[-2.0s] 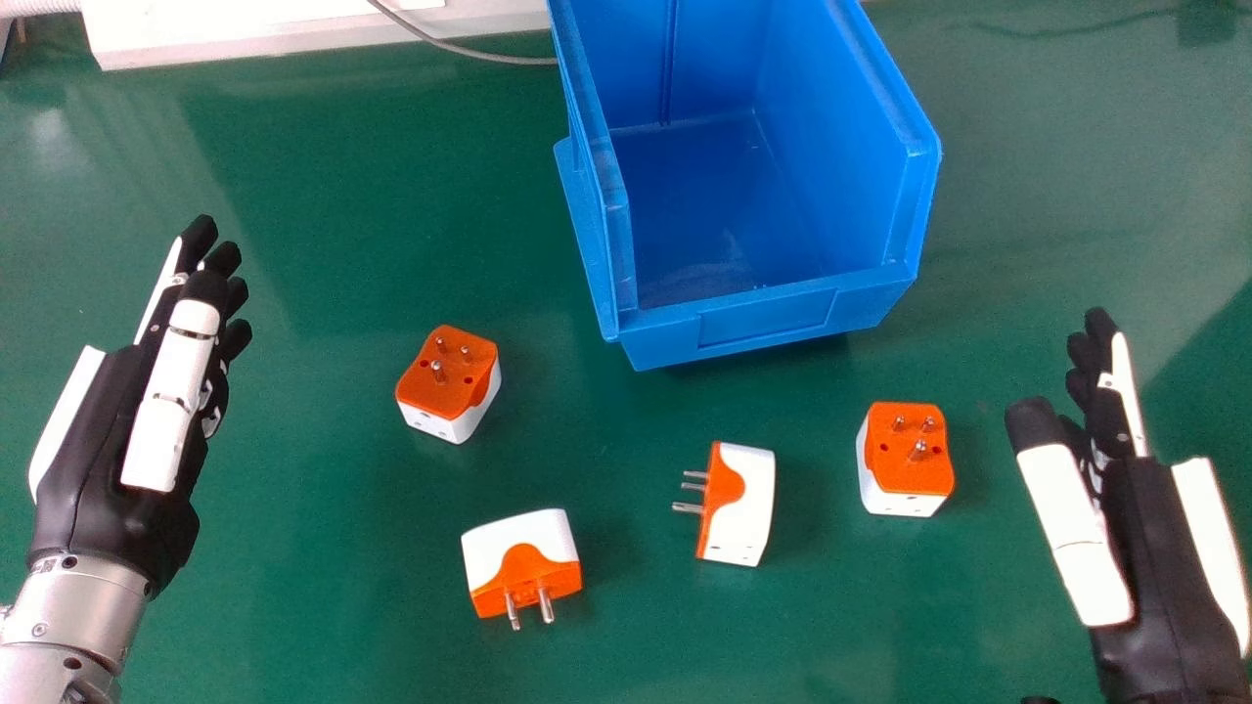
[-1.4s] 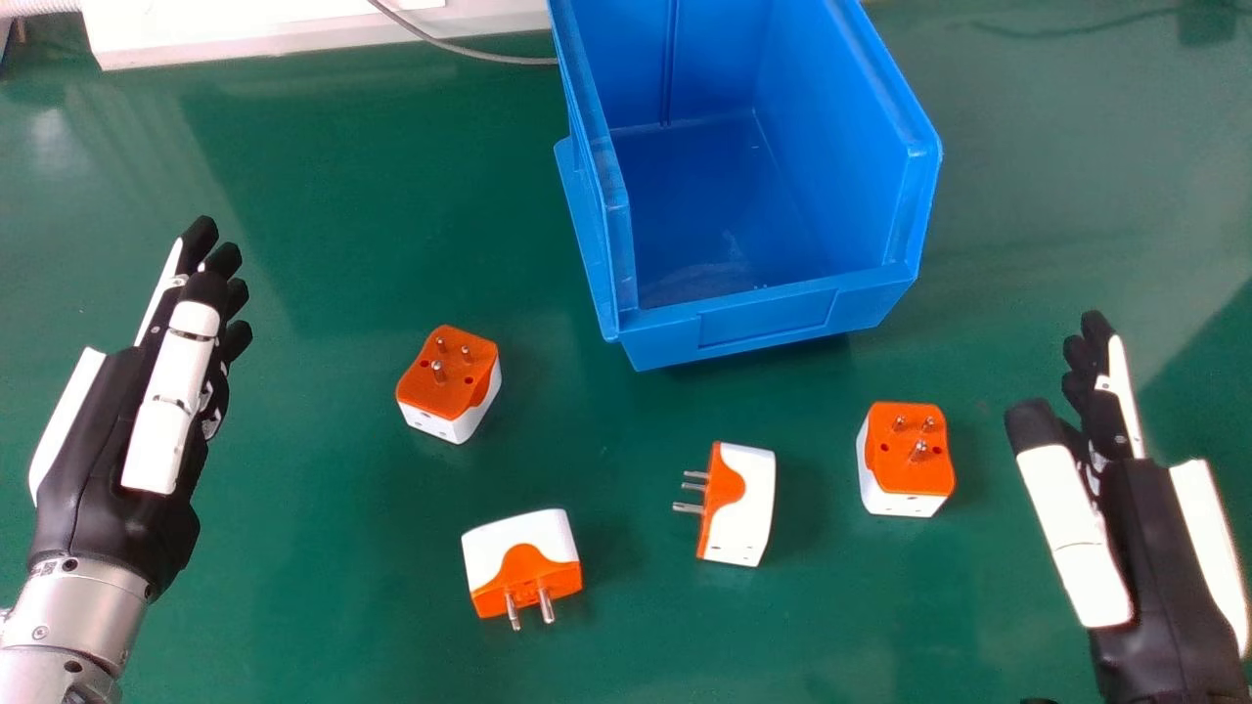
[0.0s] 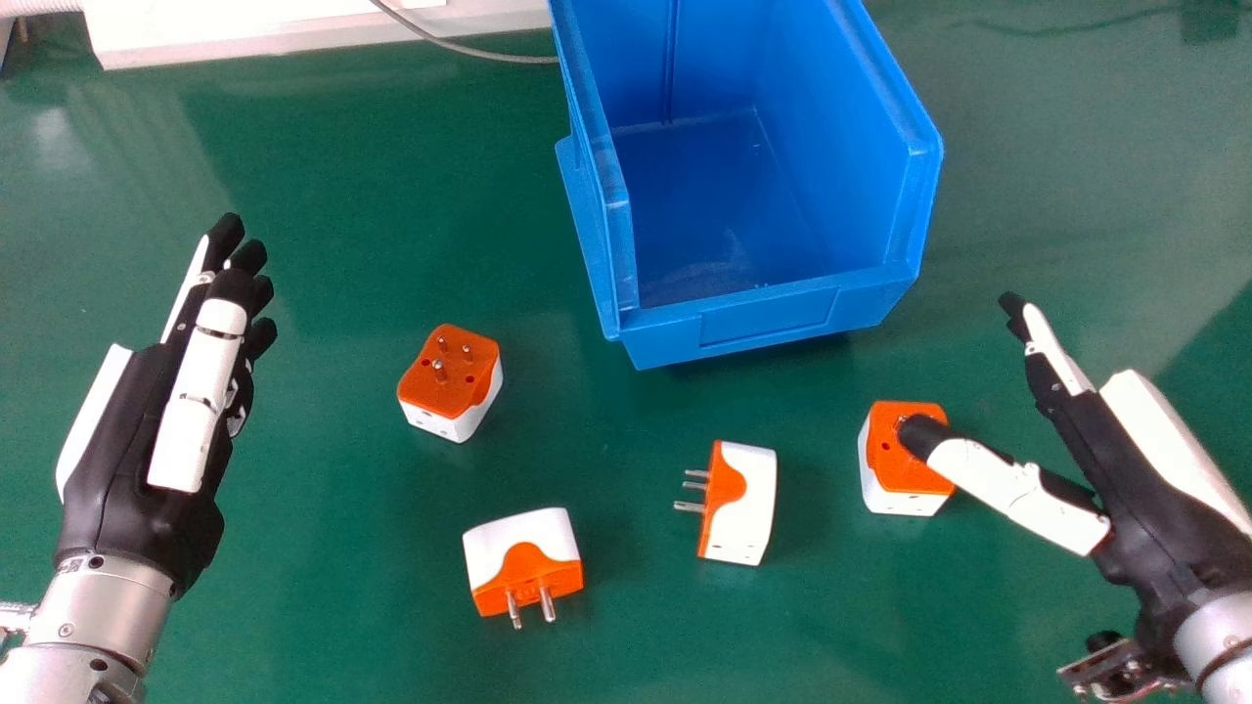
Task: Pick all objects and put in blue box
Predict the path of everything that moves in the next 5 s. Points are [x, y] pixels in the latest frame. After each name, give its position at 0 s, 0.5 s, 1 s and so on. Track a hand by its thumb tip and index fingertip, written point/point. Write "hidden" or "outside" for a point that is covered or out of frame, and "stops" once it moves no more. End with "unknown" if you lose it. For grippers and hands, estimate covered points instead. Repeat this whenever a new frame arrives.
right robot hand: [910, 428]/[1007, 299] [894, 490]/[968, 330] [893, 524]/[937, 346] [910, 542]/[917, 356] [912, 557]/[892, 381] [906, 546]/[884, 377] [904, 534]/[882, 377] [890, 522]/[876, 375] [891, 517]/[864, 379] [897, 517]/[856, 387] [893, 514]/[855, 394]

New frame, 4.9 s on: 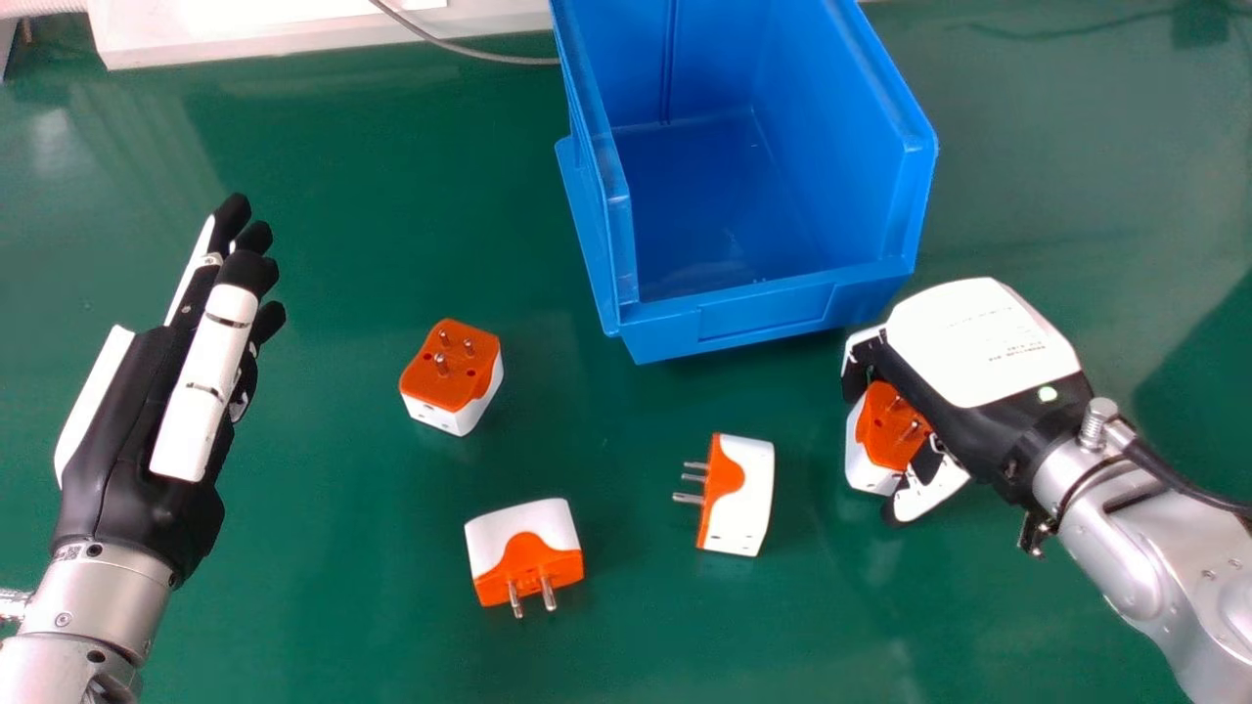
orange and white plug adapter: [892, 438] [902, 444] [934, 468] [955, 471] [900, 346] [831, 154] [806, 27] [788, 39] [751, 74] [720, 133] [726, 166]
left robot hand: [247, 260]/[239, 199] [247, 260]/[237, 199] [249, 245]/[238, 186] [250, 238]/[239, 181] [248, 239]/[237, 182] [252, 241]/[239, 184] [256, 250]/[243, 192] [262, 256]/[245, 199] [267, 258]/[247, 201] [274, 258]/[250, 199] [284, 266]/[256, 205]
right robot hand: [892, 512]/[853, 393] [898, 518]/[863, 399] [924, 545]/[895, 418] [936, 553]/[915, 415] [873, 440]/[857, 282] [812, 254]/[785, 94] [792, 117]/[775, 0] [780, 117]/[752, 0] [749, 152]/[713, 29] [722, 207]/[677, 88] [726, 241]/[683, 121]

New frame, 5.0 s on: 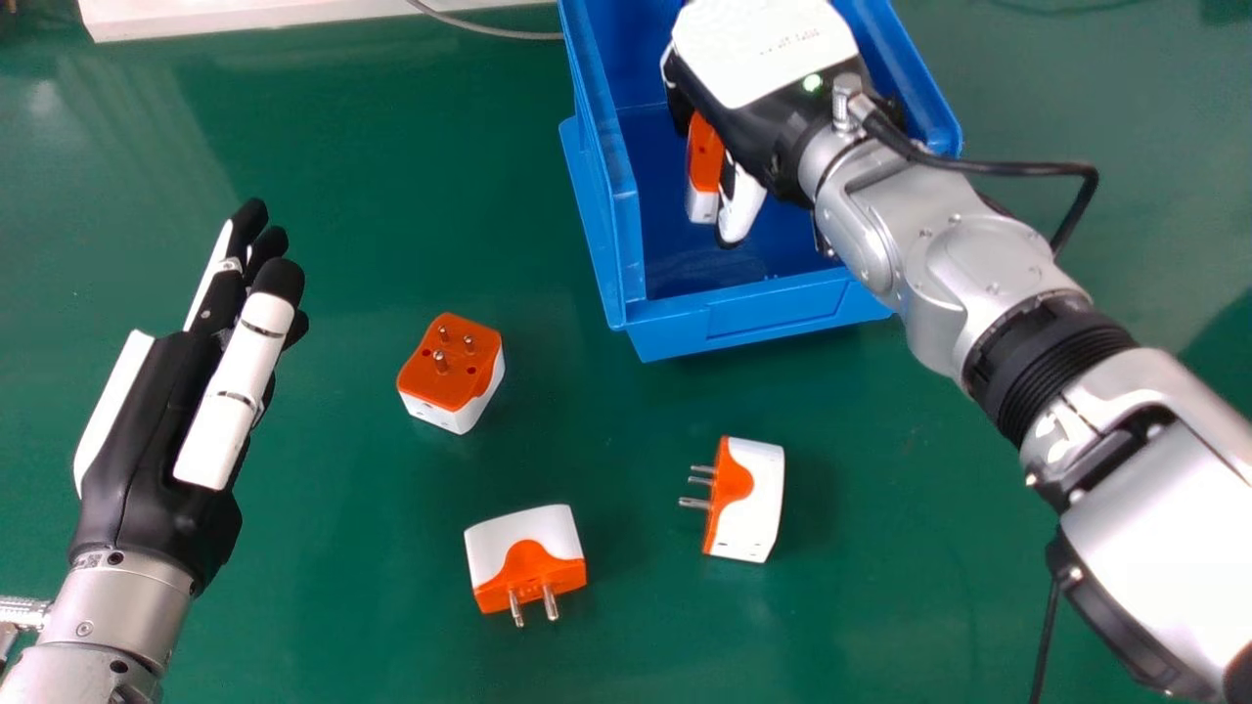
orange and white plug adapter: [726, 166] [732, 174] [750, 181] [751, 196] stops
left robot hand: [284, 266]/[256, 205] [293, 268]/[262, 201] [296, 268]/[262, 201] [301, 266]/[266, 198] [311, 262]/[272, 198] [307, 260]/[270, 196] [303, 259]/[267, 194] [299, 258]/[263, 192] stops
right robot hand: [726, 241]/[683, 121] [726, 248]/[694, 133] [729, 226]/[679, 53] [728, 213]/[671, 10] [722, 233]/[692, 0] [722, 348]/[734, 70] [698, 459]/[729, 193] [675, 570]/[725, 315] [665, 611]/[709, 372] [674, 595]/[705, 374] [704, 585]/[710, 385]

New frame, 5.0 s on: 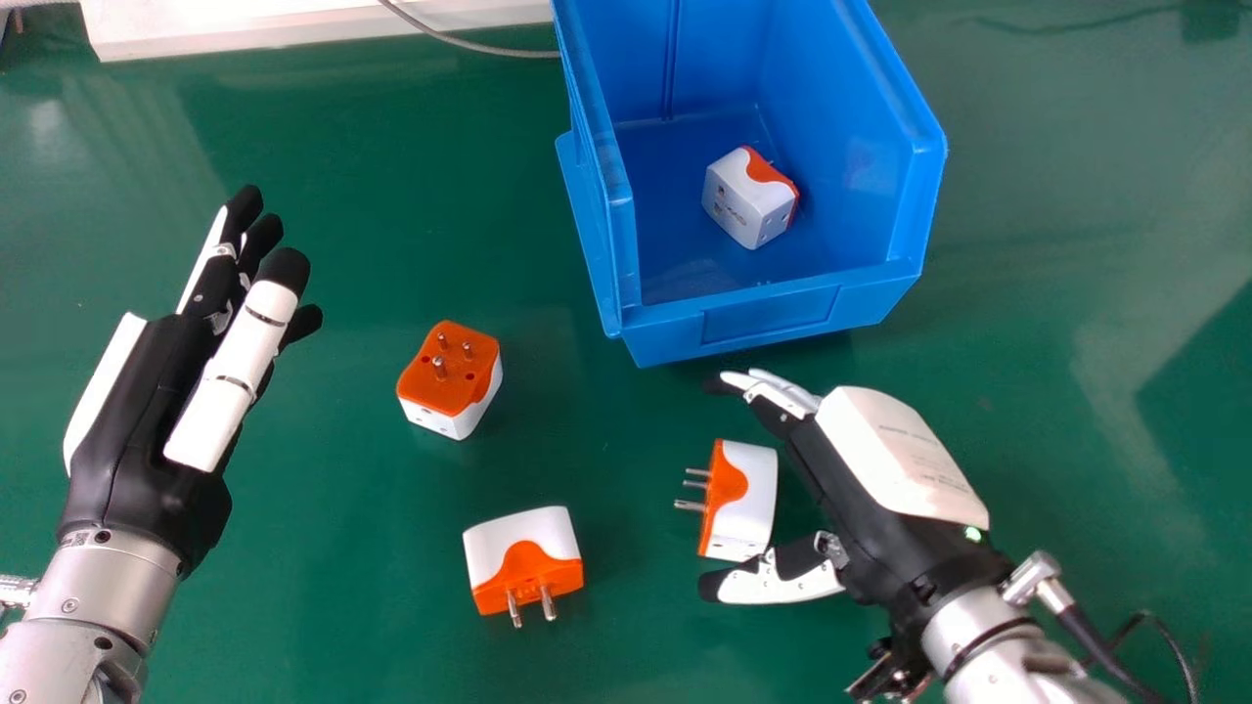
left robot hand: [290, 256]/[250, 192] [291, 248]/[250, 184] [295, 244]/[252, 180] [295, 242]/[252, 176] [295, 238]/[250, 171] [296, 231]/[249, 165] [297, 225]/[250, 160] [295, 215]/[247, 154] [297, 207]/[248, 147] stops
right robot hand: [704, 585]/[710, 385] [726, 594]/[708, 413] [724, 587]/[704, 409] [720, 575]/[700, 403] [717, 575]/[695, 407] [715, 578]/[690, 410] [712, 583]/[687, 413] [708, 577]/[685, 409] [698, 567]/[669, 418] [701, 567]/[675, 435] [704, 567]/[681, 452]

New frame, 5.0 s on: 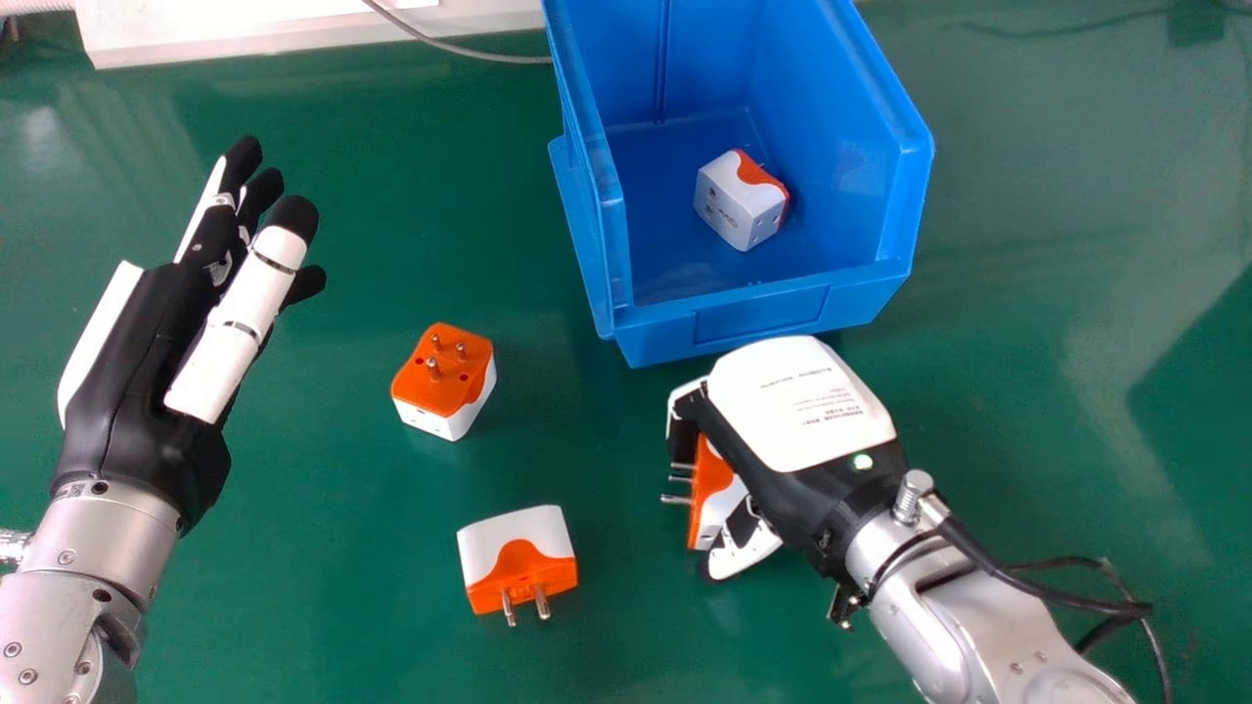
orange and white plug adapter: [722, 491] [743, 481] [765, 471] [763, 334] [760, 196] [763, 115] [774, 118] [784, 121] [780, 130] [766, 142] [749, 155]
right robot hand: [704, 567]/[681, 452] [707, 558]/[710, 440] [710, 550]/[739, 428] [706, 416]/[736, 287] [703, 282]/[733, 145] [709, 201]/[736, 64] [731, 198]/[747, 72] [753, 196]/[759, 81] [752, 203]/[752, 92] [740, 212]/[739, 104] [723, 218]/[724, 106]

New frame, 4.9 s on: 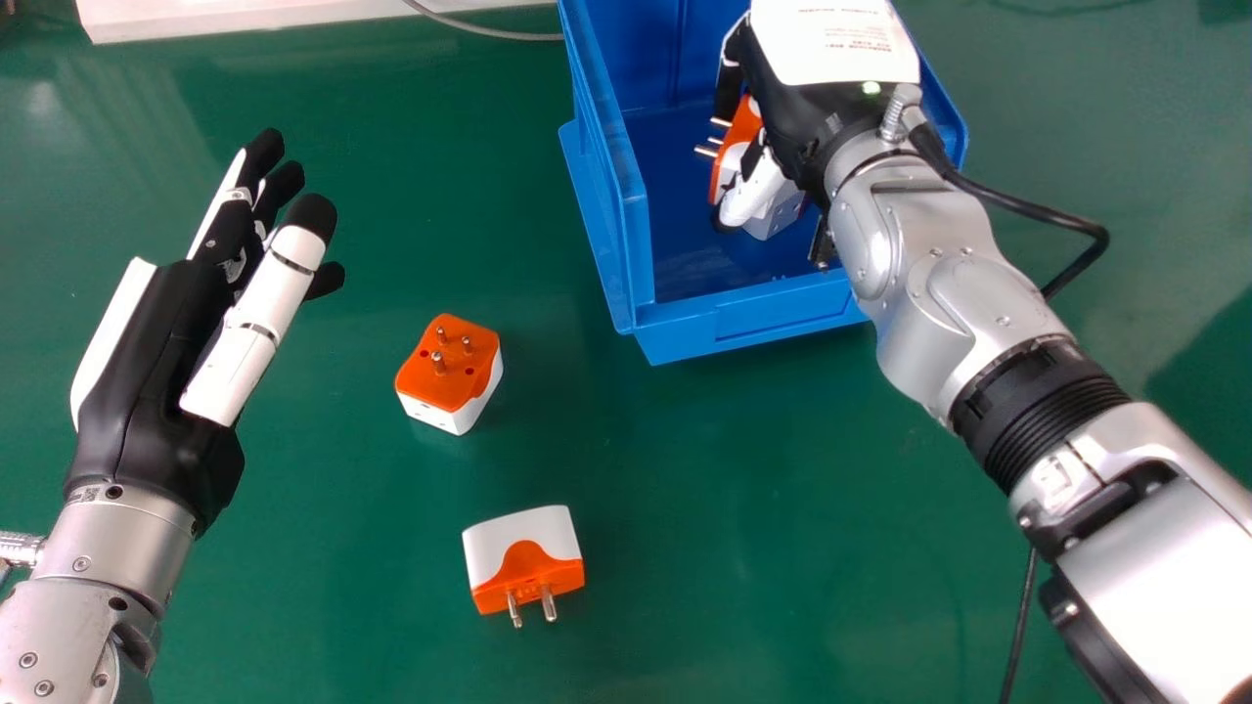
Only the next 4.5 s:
orange and white plug adapter: [749, 153] [749, 162] [651, 217] [655, 218] [656, 220] [651, 225] stops
right robot hand: [722, 221]/[724, 111] [728, 207]/[726, 82] [734, 207]/[712, 0] [709, 209]/[716, 0] [690, 234]/[739, 0] [692, 375]/[787, 74] [660, 530]/[732, 248] [602, 620]/[655, 362] [539, 689]/[506, 481] [493, 702]/[453, 491]

